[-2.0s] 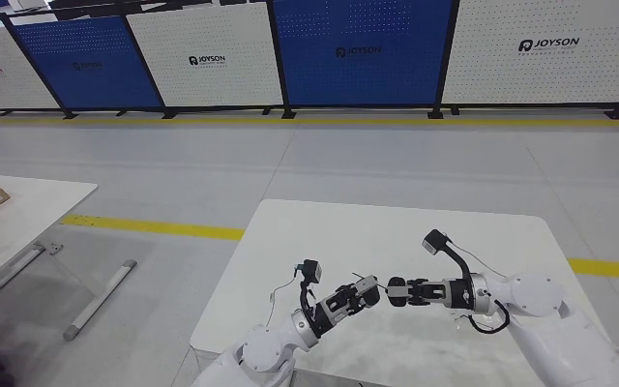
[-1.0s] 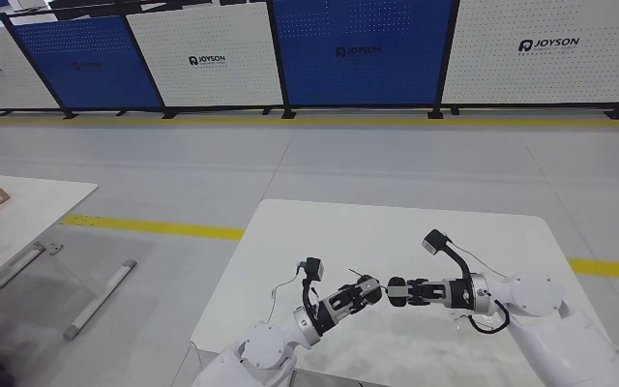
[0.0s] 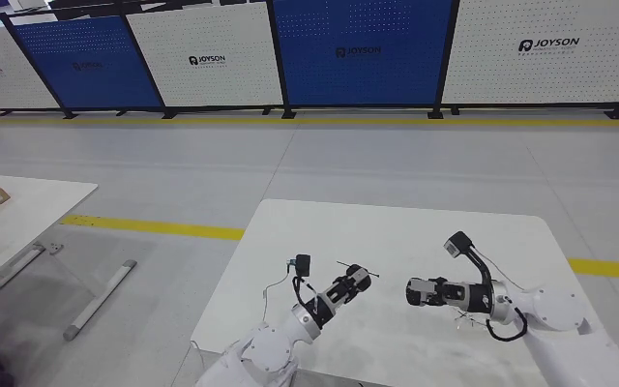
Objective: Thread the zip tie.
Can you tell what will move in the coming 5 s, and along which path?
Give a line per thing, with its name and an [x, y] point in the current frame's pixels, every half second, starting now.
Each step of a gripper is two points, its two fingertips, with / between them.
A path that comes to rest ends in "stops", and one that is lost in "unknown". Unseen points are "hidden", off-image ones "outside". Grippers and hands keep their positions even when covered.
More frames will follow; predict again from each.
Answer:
black zip tie: [358, 269] [359, 272] [355, 276] [348, 273] [334, 258] [321, 243] [309, 228] [327, 247] [334, 259] [337, 245] [337, 241]
robot's left gripper: [368, 268]/[368, 268] [369, 271]/[369, 270] [367, 280]/[367, 280] [358, 264]/[358, 264] [337, 248]/[337, 248] [331, 235]/[331, 235] [322, 225]/[322, 225] [336, 248]/[336, 248] [343, 258]/[343, 258] [350, 241]/[351, 241] [347, 236]/[347, 236]
robot's right gripper: [410, 283]/[405, 291] [422, 282]/[412, 291] stops

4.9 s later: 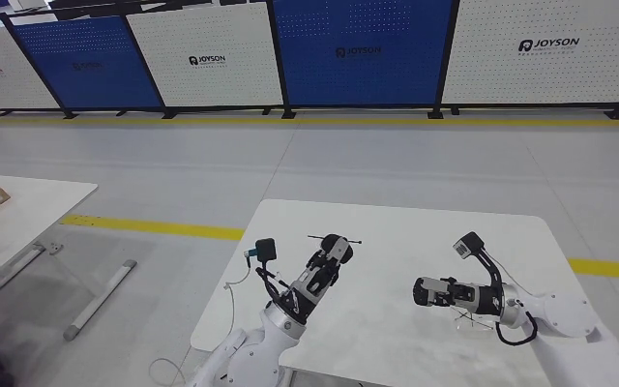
black zip tie: [335, 239] [348, 252] [346, 259] [346, 264] [341, 245] [339, 252] stops
robot's left gripper: [347, 236]/[347, 236] [358, 250]/[358, 250] [361, 264]/[362, 264] [355, 263]/[355, 264] [352, 242]/[352, 242] [348, 252]/[349, 252] stops
robot's right gripper: [422, 282]/[412, 291] [422, 282]/[412, 291] [422, 282]/[412, 291] [422, 282]/[412, 291] [422, 282]/[412, 291] [422, 282]/[412, 291] [419, 283]/[411, 291] [415, 266]/[439, 279] [410, 262]/[441, 275] [412, 270]/[460, 279] [423, 271]/[474, 284]

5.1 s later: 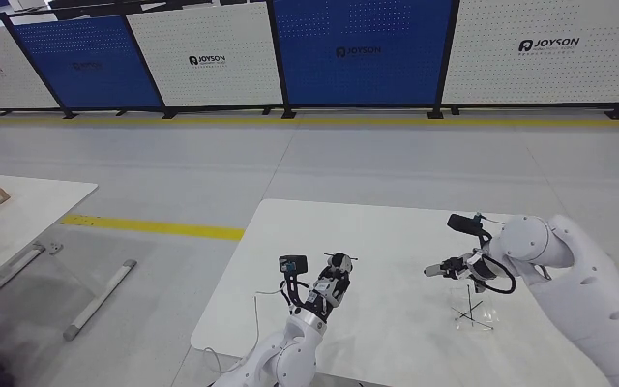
robot's right gripper: [424, 271]/[474, 284] [427, 273]/[479, 282] [432, 287]/[486, 288] [439, 294]/[492, 292] [442, 296]/[496, 295] [449, 298]/[496, 299] [458, 301]/[486, 302] [458, 303]/[482, 305] [457, 304]/[480, 306] [467, 303]/[468, 303] [467, 289]/[467, 289]

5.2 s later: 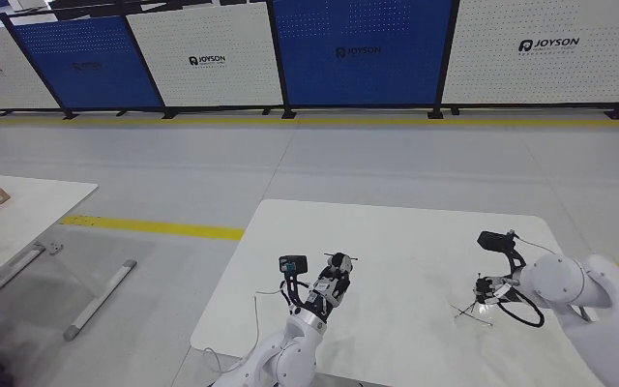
black zip tie: [477, 297] [476, 297] [471, 262] [466, 261] [454, 264] [449, 265] [439, 267] [435, 268] [425, 272] [420, 274] [413, 266]
robot's right gripper: [474, 292]/[474, 292] [472, 293]/[472, 293] [470, 265]/[471, 265] [467, 262]/[468, 262] [448, 261]/[449, 261] [445, 260]/[445, 260] [432, 263]/[432, 263] [432, 263]/[432, 263] [426, 265]/[427, 265] [416, 267]/[416, 267] [411, 261]/[412, 261]

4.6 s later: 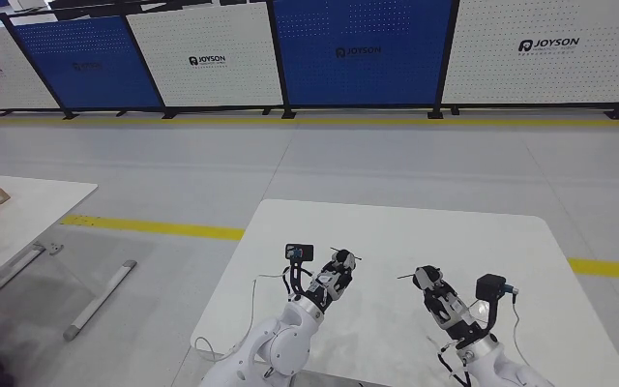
black zip tie: [346, 253] [346, 253] [363, 276] [363, 276] [368, 282] [373, 286] [371, 283] [366, 279] stops
black zip tie: [419, 274] [411, 264] [411, 264] [427, 274] [429, 280] [429, 283] [429, 283] [429, 283] [429, 286] [426, 294] [425, 297]
robot's left gripper: [355, 253]/[355, 253] [355, 253]/[355, 253] [372, 278]/[372, 278] [372, 278]/[372, 278] [372, 278]/[372, 278] [384, 289]/[384, 289] [380, 281]/[380, 281] stops
robot's right gripper: [416, 267]/[416, 267] [409, 259]/[409, 259] [409, 259]/[409, 259] [425, 268]/[425, 268] [427, 276]/[428, 276] [427, 276]/[428, 276] [427, 276]/[428, 276] [427, 276]/[428, 276] [427, 276]/[428, 276] [425, 291]/[425, 291] [424, 291]/[424, 291]

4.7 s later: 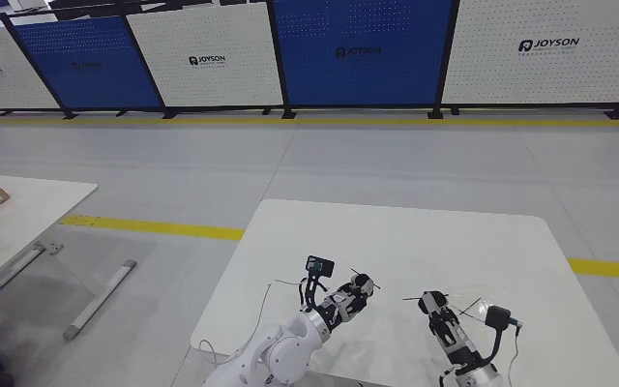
black zip tie: [426, 297] [424, 297] [423, 298] [422, 299] [418, 299] [418, 298] [421, 298] [411, 293] [412, 292] [408, 292] [405, 288]
robot's right gripper: [424, 291]/[424, 291] [424, 291]/[424, 291] [415, 295]/[415, 295] [423, 292]/[423, 292] [421, 293]/[421, 293] [416, 291]/[416, 291] [417, 292]/[417, 292] [410, 288]/[410, 288] [411, 287]/[411, 287] [406, 288]/[407, 288] [407, 282]/[407, 282]

